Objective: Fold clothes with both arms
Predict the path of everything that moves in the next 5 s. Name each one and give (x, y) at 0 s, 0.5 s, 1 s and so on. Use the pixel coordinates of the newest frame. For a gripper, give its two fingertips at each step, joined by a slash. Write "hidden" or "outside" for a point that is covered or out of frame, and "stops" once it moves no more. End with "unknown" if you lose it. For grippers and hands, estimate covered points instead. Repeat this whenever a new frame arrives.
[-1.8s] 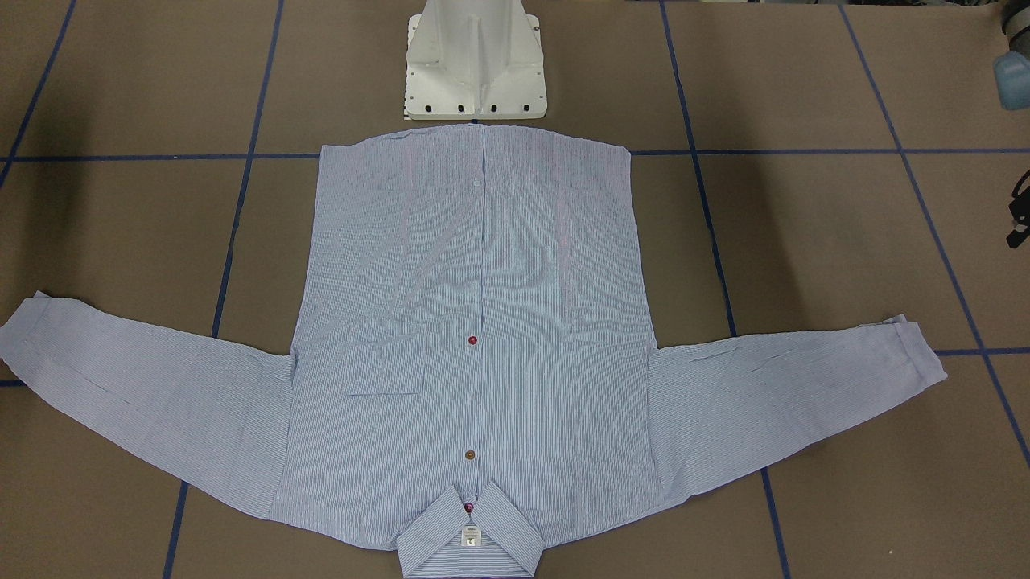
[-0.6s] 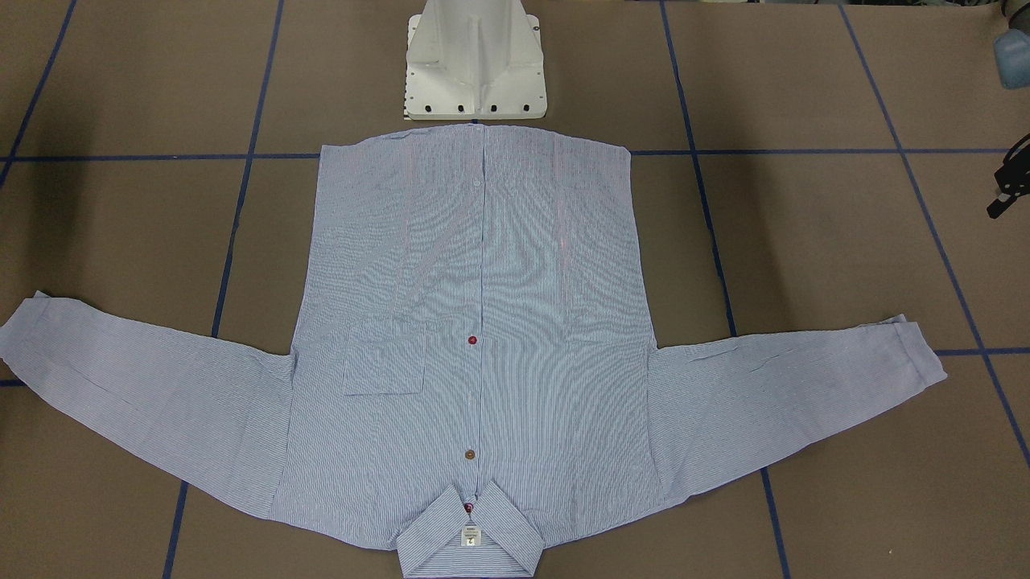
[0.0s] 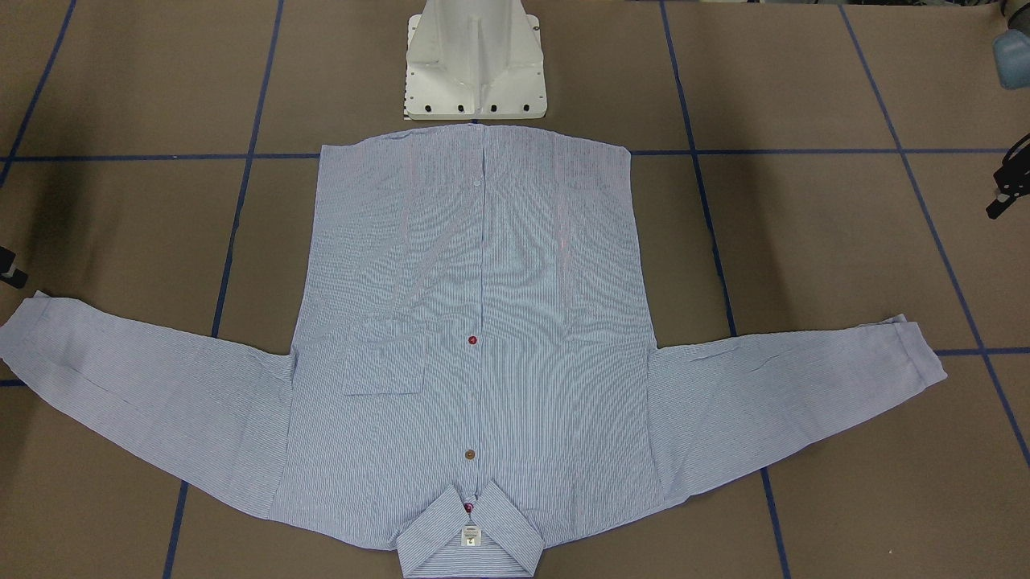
robot's right gripper: (23, 283)/outside (56, 308)/(12, 301) (60, 313)/(21, 300) (58, 310)/(20, 296) (57, 309)/(22, 296) (53, 309)/(29, 298) (53, 309)/(28, 298) (53, 310)/(22, 296) (51, 310)/(28, 298) (47, 300)/(46, 299) (110, 311)/(109, 310)

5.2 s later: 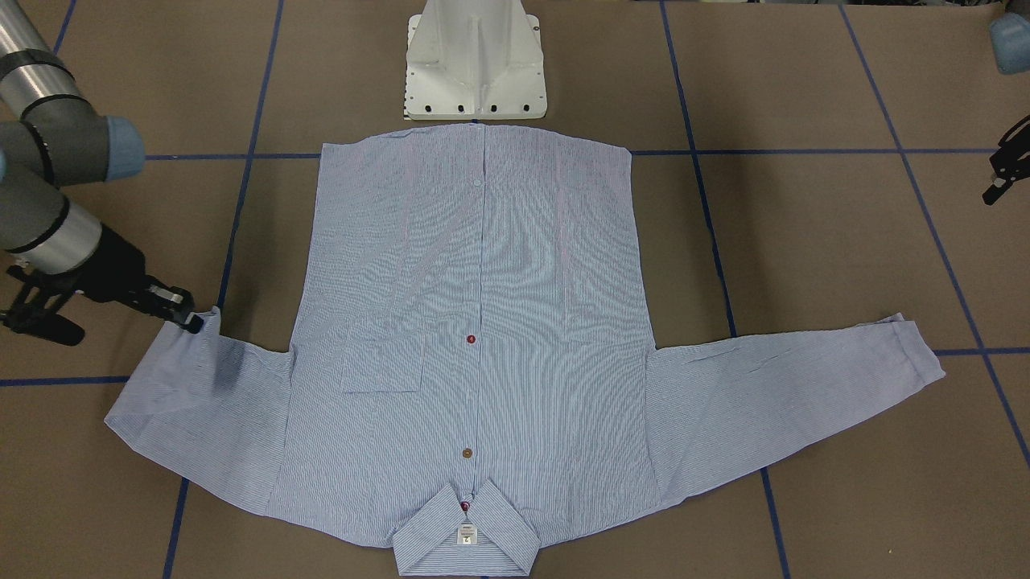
light blue striped shirt: (497, 355) (509, 354) (521, 353) stops
robot's left gripper: outside/(988, 204) outside/(987, 202) outside/(987, 203) outside/(988, 203) outside/(986, 204) (1028, 263)/(966, 244) (961, 323)/(911, 320) (946, 332)/(909, 335) (938, 326)/(909, 329) (915, 322)/(891, 325) (910, 322)/(890, 325)
robot's right gripper: (194, 327)/(193, 327) (381, 347)/(380, 347) (486, 358)/(485, 357) (540, 350)/(539, 350) (560, 342)/(558, 341) (601, 344)/(553, 332) (581, 331)/(527, 315) (537, 319)/(486, 303) (520, 311)/(470, 296) stops

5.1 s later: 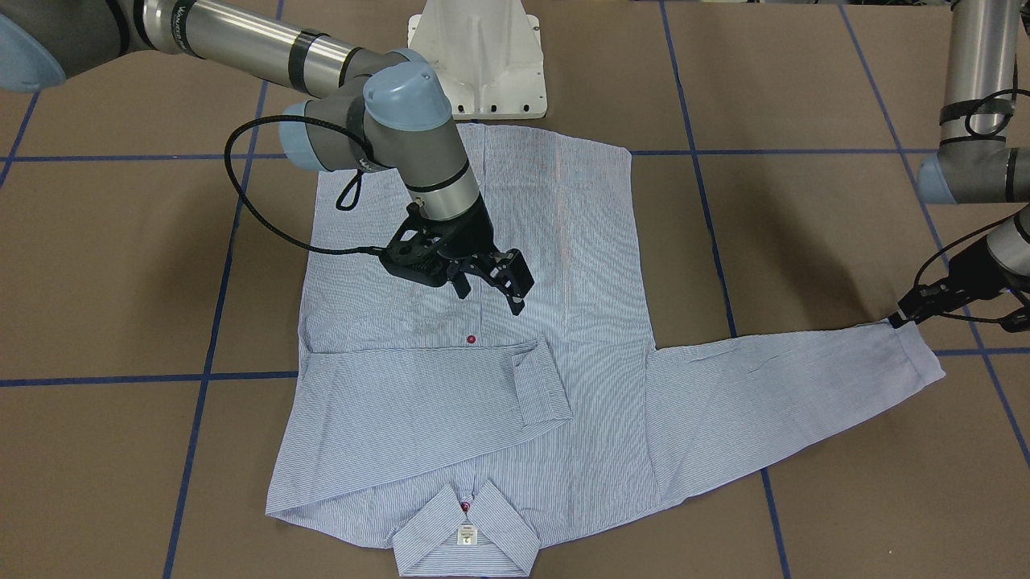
light blue striped shirt: (528, 352) (527, 352) (524, 352) (500, 349) (478, 346) stops
robot's left gripper: (910, 322)/(890, 325) (894, 323)/(893, 323) (857, 325)/(857, 325) (704, 302)/(703, 302) (496, 293)/(495, 292) (433, 307)/(433, 306) (397, 305)/(379, 300) (399, 305)/(345, 290) (490, 245)/(437, 225) (587, 227)/(540, 210) (649, 234)/(604, 223)
robot's right gripper: (517, 311)/(468, 296) (516, 311)/(467, 297) (478, 323)/(429, 305) (350, 346)/(302, 325) (202, 346)/(156, 323) (161, 339)/(117, 315) (156, 340)/(113, 315) (162, 335)/(119, 311) (263, 286)/(222, 265) (353, 198)/(318, 177) (357, 150)/(323, 133)

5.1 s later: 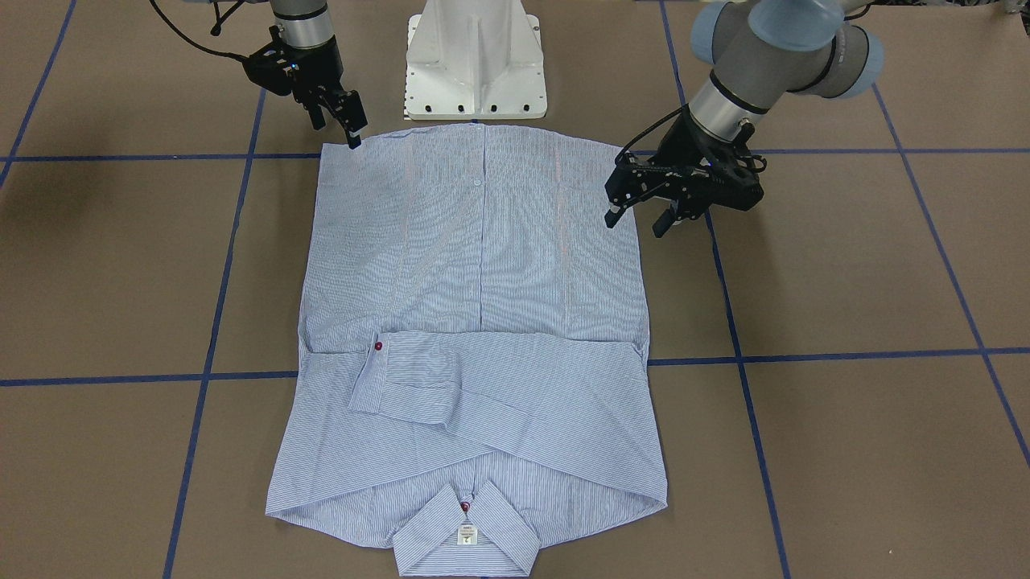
robot's left gripper: (653, 235)/(608, 225) (655, 237)/(611, 229) (655, 237)/(611, 229) (655, 237)/(611, 229) (656, 236)/(611, 229) (660, 208)/(617, 206) (640, 170)/(600, 174) (631, 160)/(602, 167) (640, 159)/(614, 166) (636, 154)/(612, 161) (627, 153)/(613, 157)
robot's right gripper: (355, 148)/(322, 130) (352, 150)/(320, 132) (346, 154)/(319, 138) (335, 156)/(319, 145) (329, 147)/(329, 146) stops

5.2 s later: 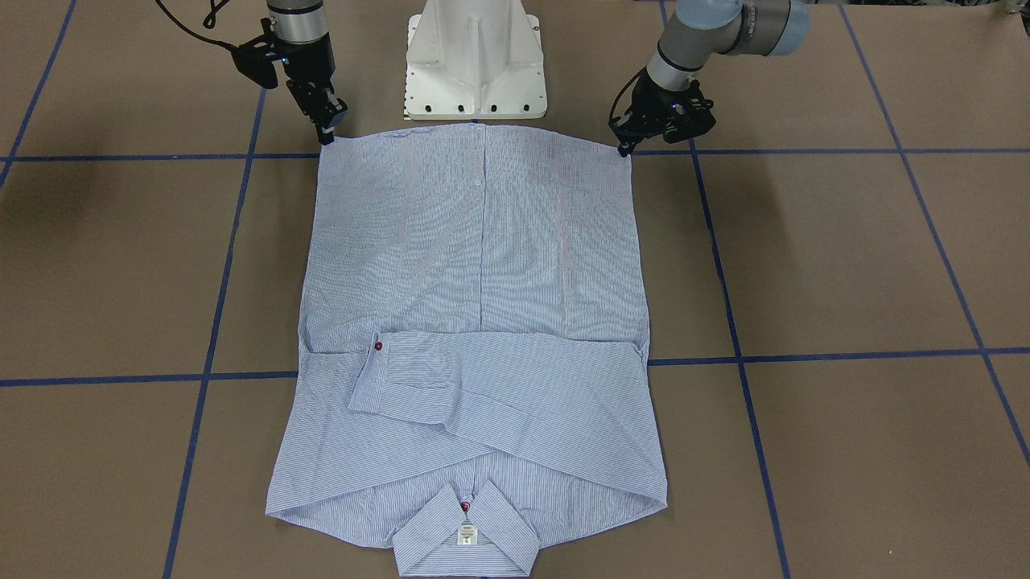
light blue striped shirt: (473, 344) (474, 337) (475, 338) (476, 344) (476, 350) (476, 371) (477, 392) (478, 400) (480, 409) stops
robot's left gripper: (622, 156)/(621, 156) (624, 139)/(623, 139) (607, 115)/(607, 116) (609, 133)/(609, 133) (615, 198)/(614, 198) (656, 260)/(656, 260) (673, 280)/(672, 280) (681, 339)/(680, 340) (692, 408)/(692, 409) (687, 437)/(686, 437) (690, 452)/(689, 452)
robot's right gripper: (327, 144)/(327, 144) (328, 142)/(328, 142) (324, 128)/(323, 128) (322, 138)/(322, 138) (324, 171)/(323, 170) (297, 219)/(297, 218) (272, 256)/(272, 255) (277, 298)/(277, 298) (285, 364)/(284, 363) (289, 418)/(288, 417) (288, 437)/(288, 436)

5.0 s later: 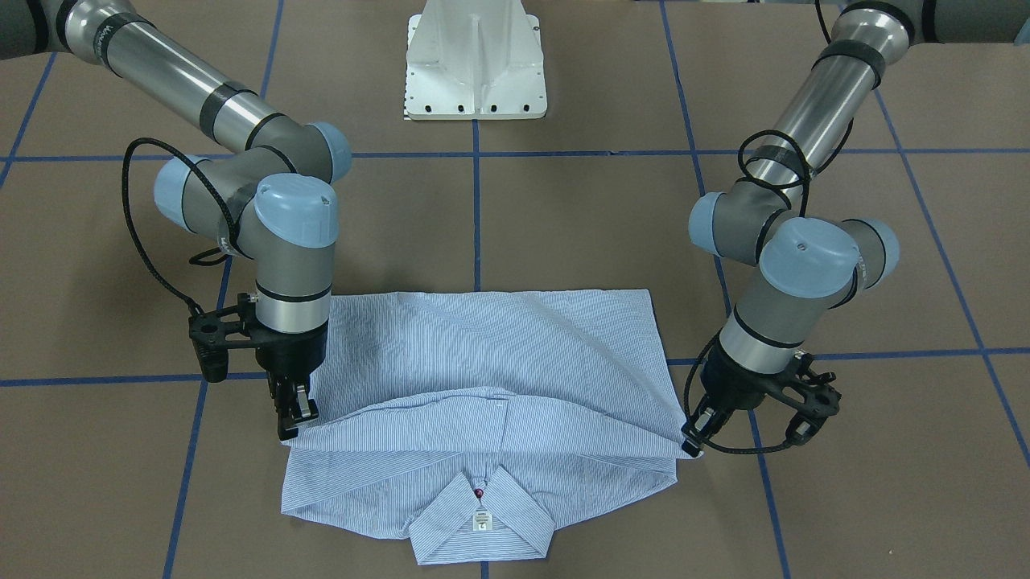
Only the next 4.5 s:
robot's left gripper: (690, 451)/(690, 452) (682, 455)/(682, 455) (680, 454)/(678, 456) (691, 449)/(674, 461) (699, 407)/(682, 417) (705, 402)/(688, 411) (714, 402)/(697, 410) stops
robot's right gripper: (288, 436)/(288, 435) (285, 447)/(284, 447) (278, 455)/(277, 452) (285, 461)/(275, 438) (292, 376)/(279, 354) (306, 319)/(295, 299) (314, 314)/(301, 294) (316, 315)/(302, 295) (312, 306)/(310, 304) (299, 272)/(298, 271)

